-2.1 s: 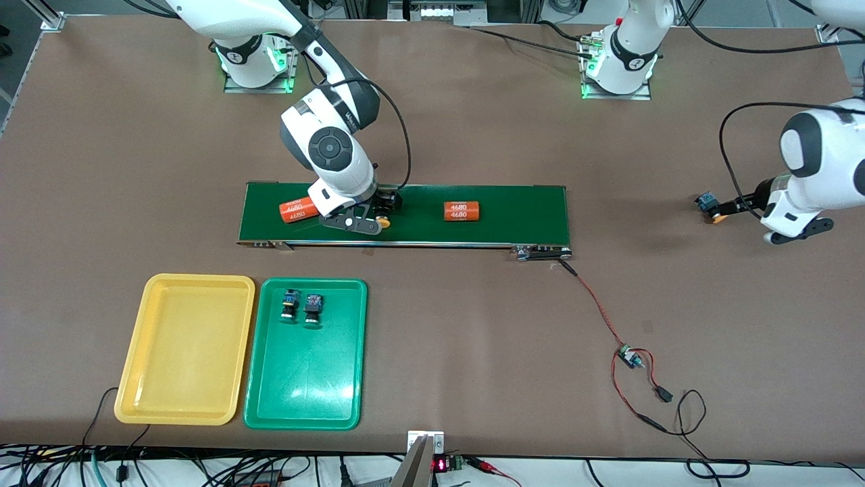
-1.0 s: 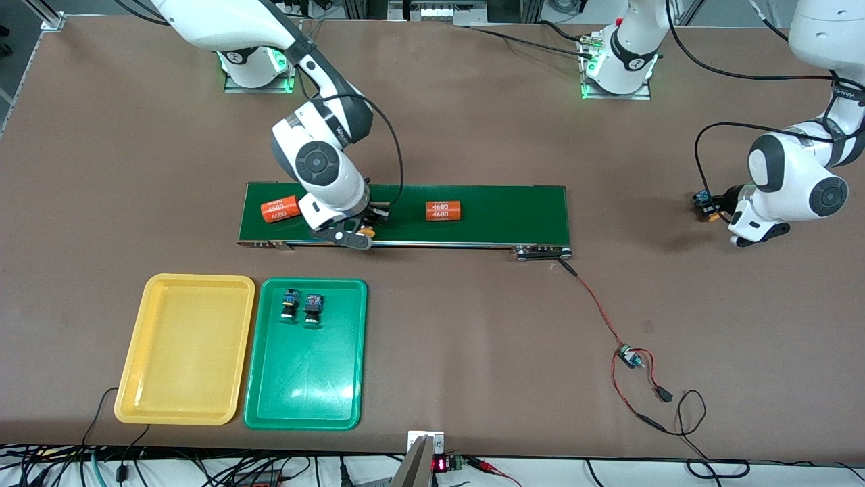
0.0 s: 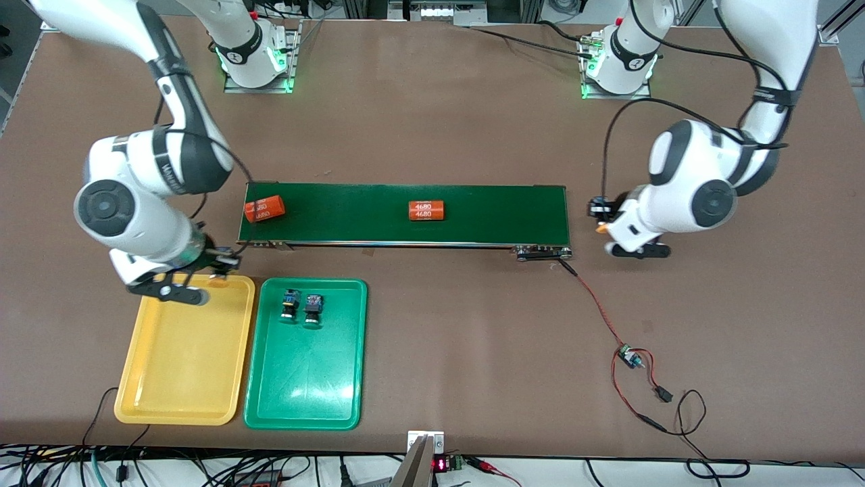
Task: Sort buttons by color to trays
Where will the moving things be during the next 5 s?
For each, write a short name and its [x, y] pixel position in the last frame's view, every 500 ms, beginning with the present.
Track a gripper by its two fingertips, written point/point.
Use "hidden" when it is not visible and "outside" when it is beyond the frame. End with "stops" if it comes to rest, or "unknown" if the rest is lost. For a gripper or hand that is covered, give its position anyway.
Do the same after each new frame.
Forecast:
yellow push button: [216, 268] [178, 301] [176, 321] [183, 324] stops
yellow push button: [599, 215] [543, 208] [527, 207] [518, 207] [510, 207] [503, 207] [494, 207] [486, 207] [477, 207] [470, 207] [462, 207]
orange cylinder with white print: [264, 208] [255, 208] [245, 209] [228, 219] [204, 244] stops
orange cylinder with white print: [426, 210] [417, 210] [408, 210] [400, 210] [391, 210] [384, 210] [375, 210] [366, 210] [358, 210] [351, 210] [343, 210]
robot's left gripper: [591, 212]/[608, 212] [533, 204]/[550, 205] [521, 206]/[541, 207] [569, 199]/[610, 201] [677, 203]/[729, 206] [714, 169]/[773, 171] [733, 179]/[791, 178] [731, 178]/[789, 178] [728, 177]/[786, 178] stops
robot's right gripper: [212, 266]/[230, 270] [173, 299]/[190, 302] [171, 319]/[188, 322] [166, 322]/[193, 325] [165, 309]/[202, 314] [190, 270]/[229, 278] [173, 233]/[218, 243] [150, 195]/[198, 205] [161, 194]/[209, 202] stops

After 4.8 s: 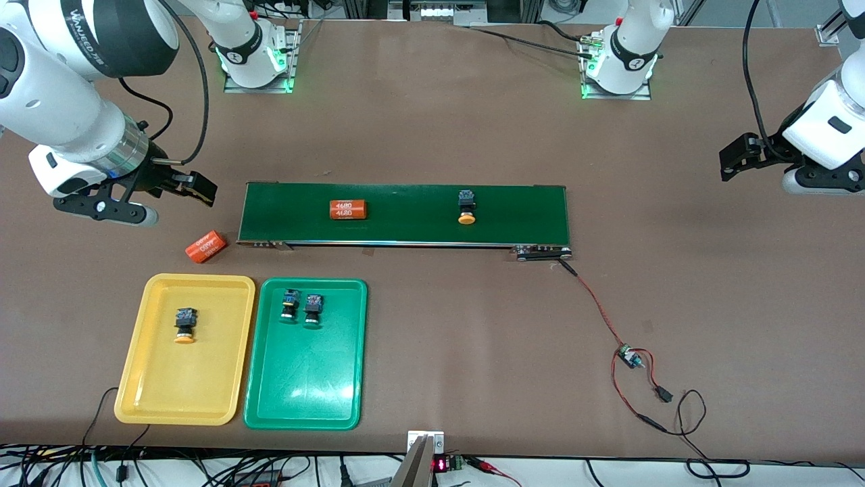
yellow push button: [466, 207] [457, 207] [450, 207] [441, 207] [433, 206] [425, 206] [417, 206] [410, 206] [403, 206] [395, 206] [386, 206]
orange cylinder with white print: [347, 210] [338, 210] [331, 208] [322, 208] [314, 208] [306, 208] [298, 208] [291, 208] [284, 208] [276, 208] [267, 208]
robot's right gripper: [161, 194]/[209, 202] [161, 193]/[209, 202] [175, 180]/[220, 189] [213, 149]/[256, 154] [256, 140]/[299, 143] [282, 141]/[323, 145] [303, 153]/[343, 156] [306, 157]/[345, 160] [307, 165]/[346, 166] [319, 178]/[356, 177] [325, 181]/[363, 179]

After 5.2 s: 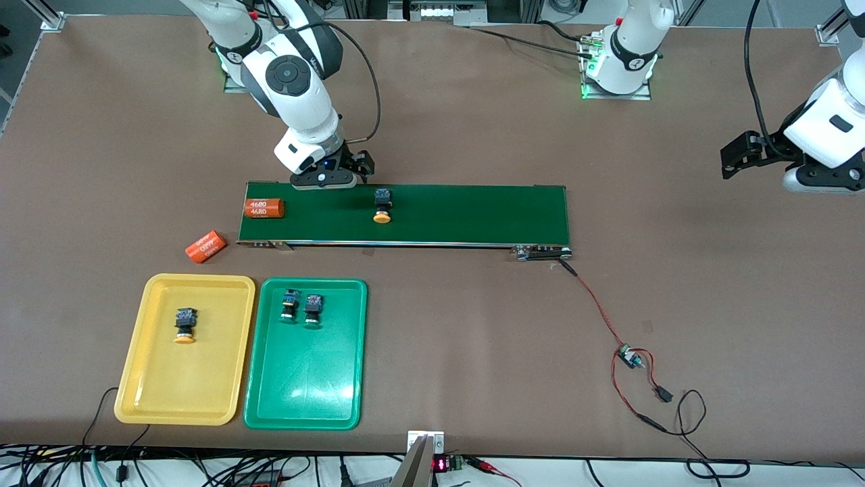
yellow push button: [383, 206] [374, 206] [366, 206] [357, 206] [348, 206] [340, 206] [333, 206] [325, 211] [287, 237] [252, 263] [220, 287]
orange cylinder with white print: [264, 208] [256, 208] [246, 210] [234, 216] [210, 215] [206, 216] [209, 214] [210, 214] hidden hidden hidden
robot's right gripper: [326, 182]/[363, 180] [328, 183]/[365, 181] [324, 189]/[361, 189] [324, 194]/[360, 195] [322, 199]/[358, 200] [319, 202]/[355, 203] [320, 205]/[348, 206] [321, 215]/[337, 216] [287, 236]/[305, 238] [233, 262]/[253, 262] [194, 293]/[214, 292]

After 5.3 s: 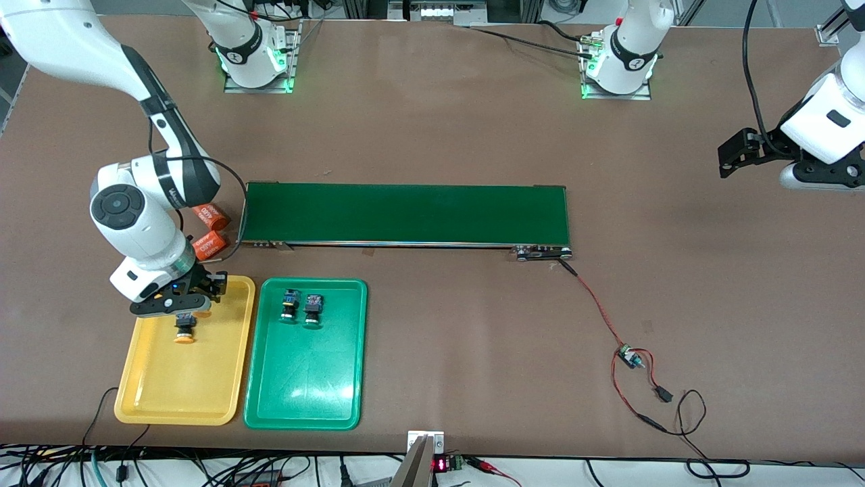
robot's right gripper: [197, 302]/[216, 300] [197, 310]/[215, 308] [196, 314]/[214, 312] [185, 316]/[220, 312] [184, 310]/[225, 307] [174, 265]/[219, 268] [142, 205]/[192, 212] [79, 156]/[133, 166] [59, 145]/[114, 155] [76, 168]/[128, 177] [69, 176]/[121, 181]

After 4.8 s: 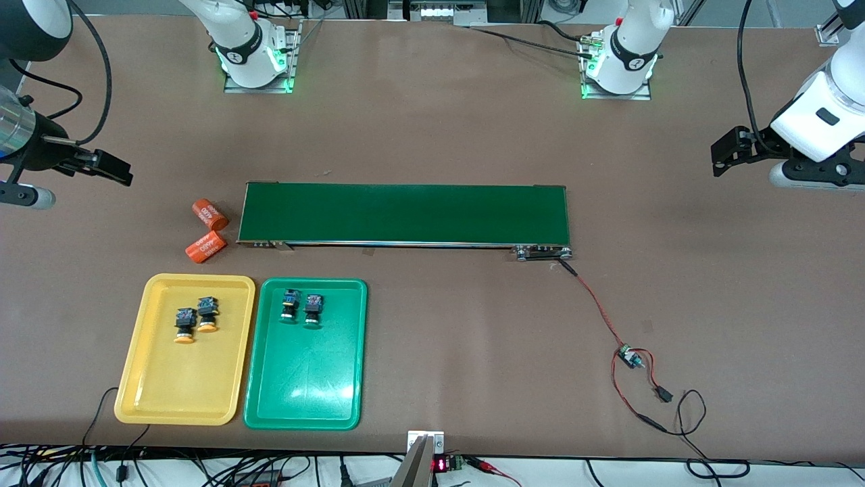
robot's right gripper: [76, 172]/[128, 181] [64, 180]/[117, 181] [66, 180]/[119, 181] [68, 180]/[120, 181] [72, 175]/[125, 175] [68, 162]/[122, 162] [66, 160]/[120, 160] [68, 160]/[122, 161] [69, 161]/[122, 162] [86, 163]/[139, 163] [92, 165]/[145, 165]

